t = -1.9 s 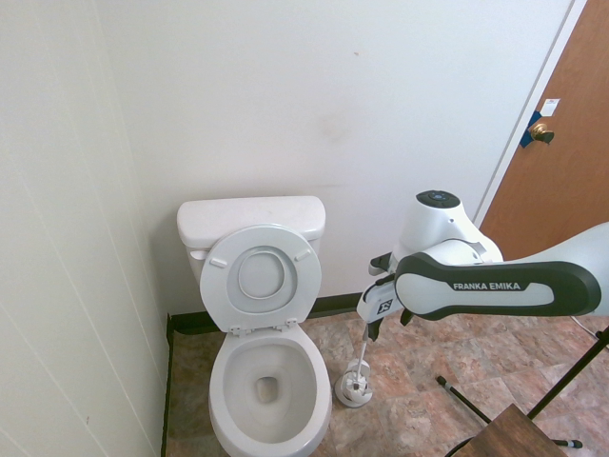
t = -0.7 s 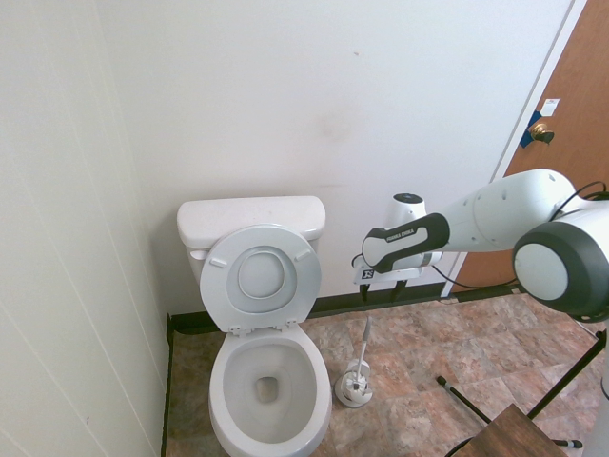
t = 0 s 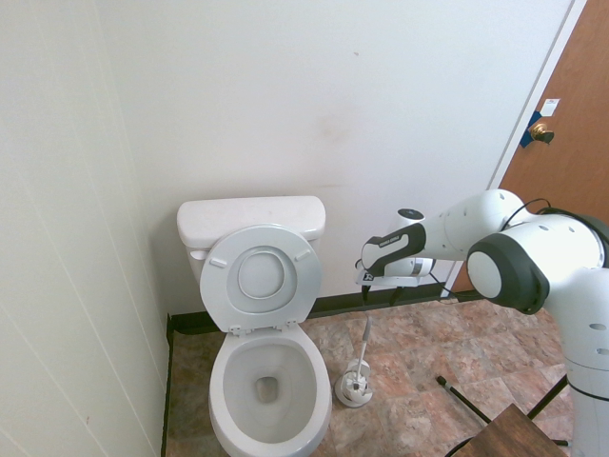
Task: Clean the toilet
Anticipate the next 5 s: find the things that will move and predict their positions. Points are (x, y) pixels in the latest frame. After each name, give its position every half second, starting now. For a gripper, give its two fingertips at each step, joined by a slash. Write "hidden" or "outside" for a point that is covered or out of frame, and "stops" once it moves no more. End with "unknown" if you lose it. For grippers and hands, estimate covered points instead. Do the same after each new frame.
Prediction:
white toilet brush: (360, 362) (360, 362) (360, 362) (360, 362) (360, 362) (360, 362) (367, 360) (374, 358) (387, 351) (399, 336) (379, 329)
robot gripper: (365, 306)/(391, 306) (363, 320)/(388, 320) (360, 328)/(384, 330) (359, 332)/(383, 334) (361, 334)/(380, 337) (362, 332)/(373, 334) (372, 334)/(381, 336) (383, 336)/(390, 337) (397, 330)/(404, 330) (410, 310)/(416, 311) (390, 304)/(397, 306)

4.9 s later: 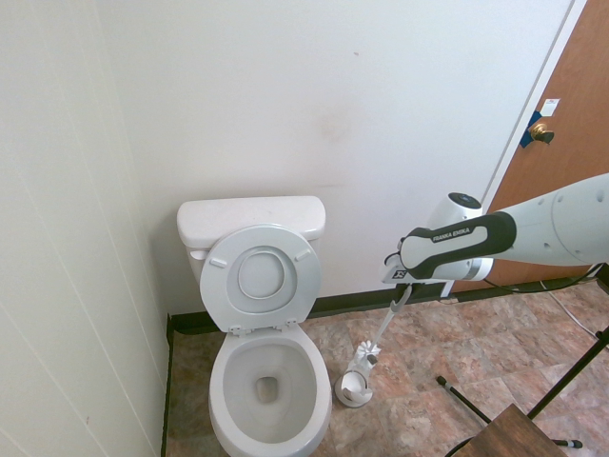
white toilet brush: (383, 328) (349, 339) (322, 341) (298, 342) (273, 343) (270, 354) (268, 366) (273, 379) (285, 383) (299, 368) (292, 364)
robot gripper: (395, 303)/(402, 305) (360, 313)/(367, 315) (332, 318)/(339, 320) (306, 321)/(313, 323) (280, 325)/(286, 327) (277, 337)/(283, 339) (273, 350)/(280, 352) (278, 366)/(285, 368) (296, 369)/(303, 371) (313, 354)/(320, 356) (306, 347)/(312, 349)

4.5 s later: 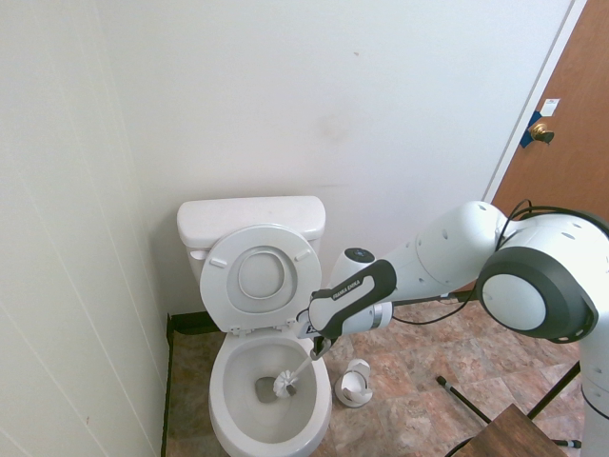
white toilet brush: (300, 368) (292, 364) (284, 360) (279, 356) (304, 348) (334, 326) (364, 309) (383, 315) (387, 332) (380, 343) (371, 349)
robot gripper: (314, 353)/(321, 355) (305, 347)/(312, 349) (296, 340)/(303, 342) (289, 333)/(296, 335) (320, 320)/(327, 323) (354, 297)/(362, 300) (383, 281)/(391, 284) (396, 288)/(403, 291) (398, 304)/(404, 306) (390, 314)/(397, 316) (379, 319)/(386, 321)

